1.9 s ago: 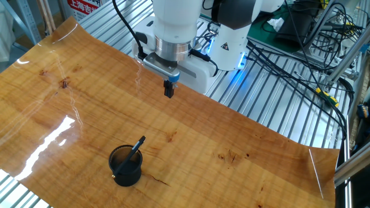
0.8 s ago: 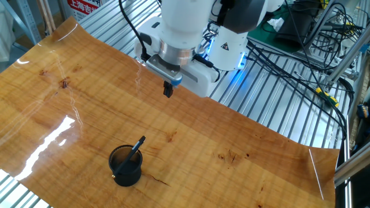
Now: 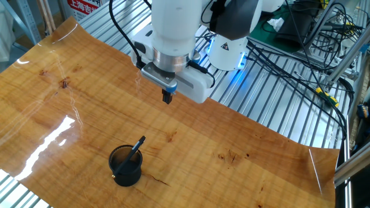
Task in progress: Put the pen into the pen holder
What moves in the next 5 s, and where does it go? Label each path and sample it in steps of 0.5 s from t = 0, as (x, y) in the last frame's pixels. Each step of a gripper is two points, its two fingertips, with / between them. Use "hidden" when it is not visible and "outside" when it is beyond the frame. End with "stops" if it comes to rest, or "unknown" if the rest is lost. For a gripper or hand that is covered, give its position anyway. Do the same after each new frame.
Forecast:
gripper: (167, 101)/(167, 101) (168, 106)/(168, 106) (172, 107)/(172, 107) (177, 110)/(177, 110) (178, 109)/(178, 109) (176, 114)/(176, 114) (169, 123)/(169, 123) (163, 126)/(163, 126) (151, 135)/(151, 135) (143, 137)/(143, 137) (140, 137)/(140, 137)

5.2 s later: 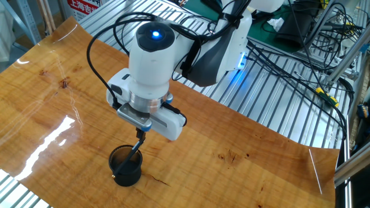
gripper: (141, 137)/(141, 137) (143, 138)/(143, 138) (142, 137)/(142, 137) (142, 138)/(142, 138) (143, 138)/(143, 138) (143, 138)/(143, 138) (143, 138)/(143, 138) (143, 138)/(143, 138) (132, 131)/(155, 146) (132, 133)/(156, 148) (133, 134)/(156, 149)

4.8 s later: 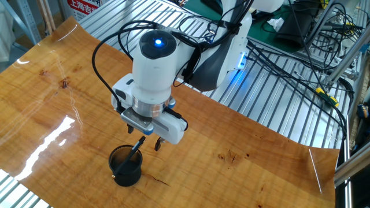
gripper: (132, 133)/(156, 148) (132, 137)/(155, 151) (130, 138)/(154, 152) (130, 139)/(154, 152) (130, 138)/(154, 151) (130, 138)/(153, 152) (130, 138)/(153, 153) (130, 138)/(153, 153) (130, 138)/(153, 153) (130, 138)/(153, 153) (140, 145)/(143, 146)

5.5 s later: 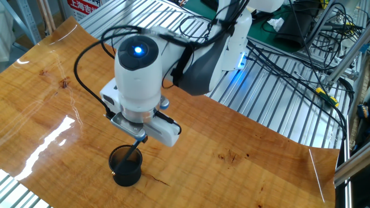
black pen: (129, 153) (138, 143) (145, 138) (147, 137) (146, 137) (146, 138) (145, 140) (143, 144) (140, 147) (137, 150) (135, 152)
gripper: (140, 138)/(143, 139) (148, 130)/(150, 132) (158, 122)/(160, 124) (160, 120)/(162, 122) (160, 120)/(163, 122) (160, 120)/(162, 122) (159, 122)/(162, 124) (159, 124)/(161, 126) (158, 125)/(160, 127) (156, 127)/(158, 129) (154, 129)/(156, 131)

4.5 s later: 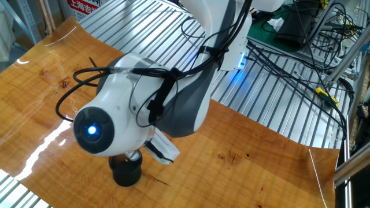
black pen: (137, 150) (135, 152) hidden hidden hidden hidden hidden hidden hidden (128, 157) (128, 157)
gripper: (156, 127)/(158, 129) (154, 129)/(156, 131) (150, 132)/(152, 134) (148, 134)/(150, 135) (148, 134)/(150, 136) (148, 134)/(150, 136) (148, 134)/(150, 136) (148, 134)/(150, 136) (148, 134)/(150, 136) (140, 125)/(162, 145) (141, 123)/(165, 141)

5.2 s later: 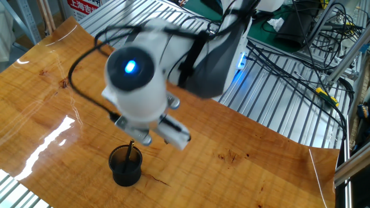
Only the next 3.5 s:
gripper: (141, 122)/(166, 139) (140, 121)/(167, 137) (141, 120)/(169, 136) (141, 120)/(169, 136) (141, 120)/(169, 136) (143, 121)/(167, 135) (155, 120)/(155, 120) (156, 117)/(156, 117)

